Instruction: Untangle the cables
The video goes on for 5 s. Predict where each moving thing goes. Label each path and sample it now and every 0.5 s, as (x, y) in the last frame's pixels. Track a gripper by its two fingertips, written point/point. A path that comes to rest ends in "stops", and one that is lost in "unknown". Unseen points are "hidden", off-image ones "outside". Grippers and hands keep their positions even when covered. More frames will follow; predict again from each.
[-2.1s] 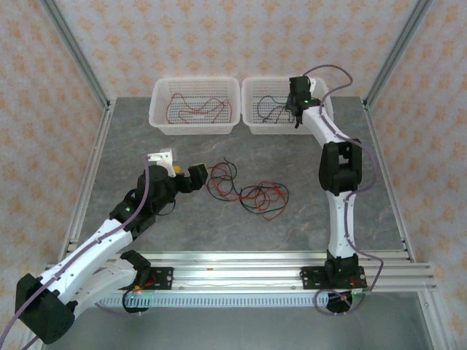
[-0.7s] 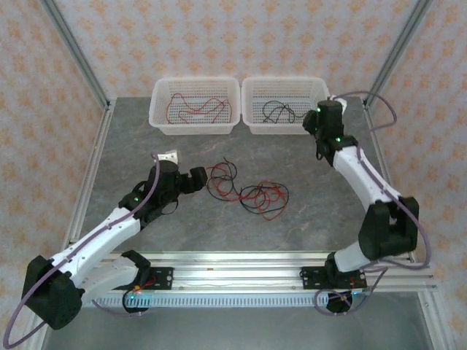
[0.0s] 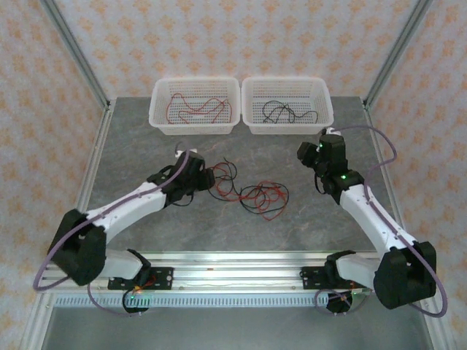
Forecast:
red cable: (235, 185) (235, 185) (235, 185) (235, 184) (235, 182) (235, 177) (237, 161) (237, 138) (217, 107) (196, 80) (187, 66)
red cable: (239, 190) (239, 190) (239, 190) (239, 190) (239, 189) (238, 187) (237, 182) stops
black cable: (225, 179) (225, 179) (225, 179) (227, 179) (228, 179) (231, 176) (238, 170) (243, 166) stops
black cable: (258, 197) (258, 197) (258, 197) (258, 197) (258, 197) (255, 195) (250, 191) stops
robot's left gripper: (197, 179)/(209, 176) (210, 184)/(219, 182) (212, 182)/(221, 180) (217, 180)/(218, 180) (222, 167)/(222, 167) (229, 152)/(229, 152) (239, 136)/(239, 136) (233, 114)/(233, 114) (197, 66)/(197, 66) (182, 41)/(182, 41) (163, 18)/(163, 18)
robot's right gripper: (304, 147)/(312, 151) (304, 153)/(311, 156) (304, 153)/(311, 156) (305, 155)/(312, 158) (296, 166)/(302, 169) (266, 177)/(272, 180) (252, 189)/(258, 192) (258, 193)/(264, 195) (258, 192)/(268, 196) (261, 182)/(274, 186) (267, 183)/(281, 187)

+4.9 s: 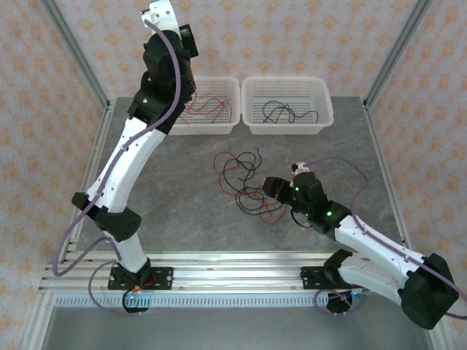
red cable: (187, 66) (187, 69) (199, 94) (205, 105) (209, 110) (209, 113) stops
red cable: (269, 203) (269, 203) (269, 203) (269, 203) (269, 203) (269, 203) (269, 203) (269, 203) (269, 203) (269, 196) (267, 179)
robot's left gripper: (162, 21)/(162, 21) (167, 21)/(167, 21) (179, 55)/(179, 55) (193, 88)/(193, 88) (191, 110)/(200, 109) (181, 90)/(202, 89) (158, 69)/(186, 62) (163, 122)/(187, 115) (171, 137)/(194, 130) (172, 137)/(195, 131) (177, 142)/(201, 138)
robot's right gripper: (266, 181)/(280, 186) (267, 186)/(281, 191) (265, 189)/(279, 194) (262, 186)/(276, 191) (262, 186)/(276, 190) (262, 186)/(276, 191) (264, 188)/(279, 194) (277, 201)/(290, 206) (282, 207)/(288, 210) (286, 205)/(286, 205) (283, 167)/(283, 167)

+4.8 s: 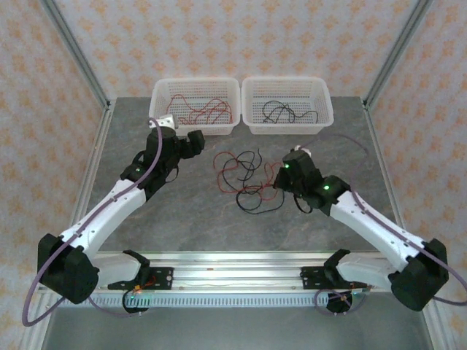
red cable: (269, 182) (265, 173) (262, 168) (258, 170) (252, 153) (245, 122) (235, 97) (213, 87) (204, 92) (205, 106) (206, 112)
robot's left gripper: (174, 138)/(197, 133) (187, 146)/(210, 144) (218, 155)/(238, 165) (224, 150)/(241, 163) (222, 160)/(222, 160) (210, 163)/(218, 167) (203, 163)/(219, 170) (197, 168)/(213, 174) (192, 169)/(208, 174) stops
robot's right gripper: (282, 175)/(282, 175) (282, 158)/(282, 158) (274, 162)/(274, 162) (268, 166)/(268, 166) (283, 144)/(283, 144) (285, 89)/(285, 89) (256, 51)/(256, 51) (227, 36)/(227, 36) (219, 57)/(219, 57) (218, 89)/(218, 89) (217, 104)/(222, 103)

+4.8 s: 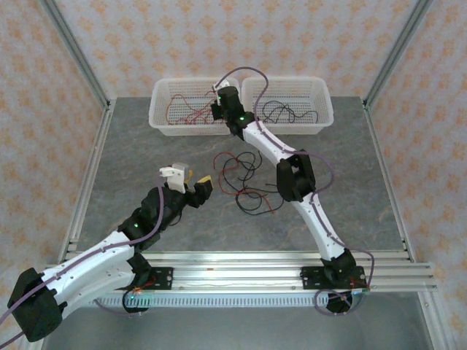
red cable: (236, 179) (236, 179) (236, 179) (236, 179) (236, 179) (236, 179) (236, 179) (236, 179) (238, 179) (247, 181) (249, 180)
black cable: (243, 166) (243, 166) (243, 166) (243, 166) (243, 166) (243, 166) (243, 166) (243, 166) (245, 165) (254, 160) (255, 159)
black cable: (248, 189) (248, 189) (248, 189) (248, 189) (248, 189) (248, 189) (248, 189) (248, 189) (248, 187) (253, 178) (254, 175)
robot's left gripper: (192, 171)/(209, 176) (185, 170)/(209, 175) (188, 175)/(211, 178) (209, 171)/(223, 173) (233, 171)/(241, 173) (242, 174)/(249, 177) (243, 172)/(249, 175) (246, 174)/(246, 174) (246, 170)/(246, 170) (254, 156)/(254, 156) (260, 154)/(260, 154)
robot's right gripper: (219, 101)/(219, 101) (214, 104)/(227, 100) (222, 95)/(238, 95) (245, 140)/(260, 141) (276, 158)/(289, 161) (290, 164)/(302, 168) (292, 168)/(304, 172) (292, 170)/(304, 174) (291, 173)/(303, 177) (281, 177)/(293, 181) (268, 175)/(278, 180)

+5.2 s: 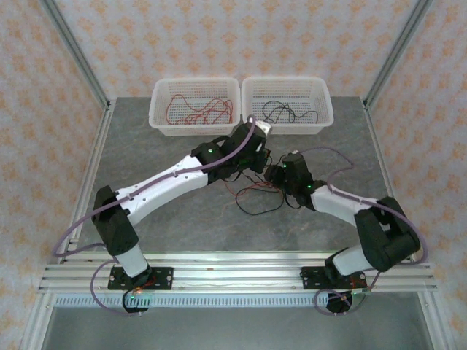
red cable: (250, 180) (253, 179) (252, 168) (256, 167) (258, 167) (261, 167) (264, 176) (265, 183) (260, 190) stops
black cable: (255, 159) (254, 155) (251, 148) (253, 147) (253, 144) (254, 137) (253, 133) (243, 113) (221, 98) (247, 96) (267, 100)
black cable: (255, 174) (255, 168) (250, 157) (252, 156) (253, 153) (255, 154) (258, 164) (265, 172) (265, 202) (268, 205) (270, 206)
robot's left gripper: (261, 151)/(261, 151) (253, 141)/(253, 141) (250, 131)/(250, 131) (252, 127)/(252, 127) (252, 125)/(252, 125) (247, 121)/(247, 121) (243, 117)/(243, 117) (226, 90)/(226, 90) (209, 68)/(209, 68) (241, 60)/(241, 60) (264, 70)/(264, 70)
robot's right gripper: (269, 172)/(278, 177) (275, 170)/(284, 175) (278, 174)/(290, 178) (253, 176)/(268, 181) (258, 158)/(271, 166) (272, 151)/(282, 159) (295, 178)/(295, 178) (310, 191)/(310, 191) (312, 194)/(313, 194) (309, 175)/(325, 188) (314, 174)/(332, 189)

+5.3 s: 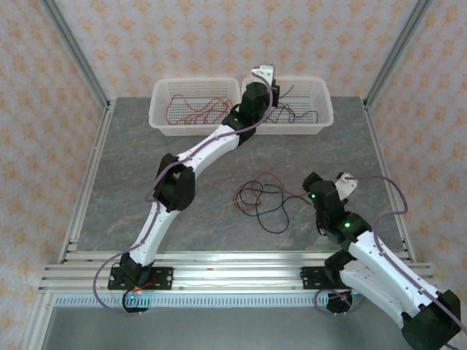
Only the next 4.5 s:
red cable: (262, 190) (262, 190) (262, 190) (262, 190) (262, 190) (262, 190) (262, 190) (262, 190) (262, 188) (271, 183)
black cable: (270, 206) (270, 206) (270, 206) (270, 206) (270, 206) (270, 206) (270, 205) (269, 204) (265, 192) (277, 172)
robot's left gripper: (269, 77)/(269, 77) (268, 98)/(269, 99) (259, 91)/(274, 98) (260, 94)/(276, 104) (257, 83)/(277, 94) (239, 102)/(260, 110) (228, 110)/(250, 116) (226, 115)/(248, 121) (223, 129)/(244, 134) (230, 161)/(248, 171)
robot's right gripper: (315, 176)/(333, 191) (315, 177)/(333, 191) (314, 176)/(332, 190) (309, 177)/(328, 190) (293, 192)/(311, 202) (285, 212)/(300, 217) (289, 218)/(297, 220) (291, 218)/(291, 218) (285, 196)/(285, 196) (291, 162)/(291, 162)

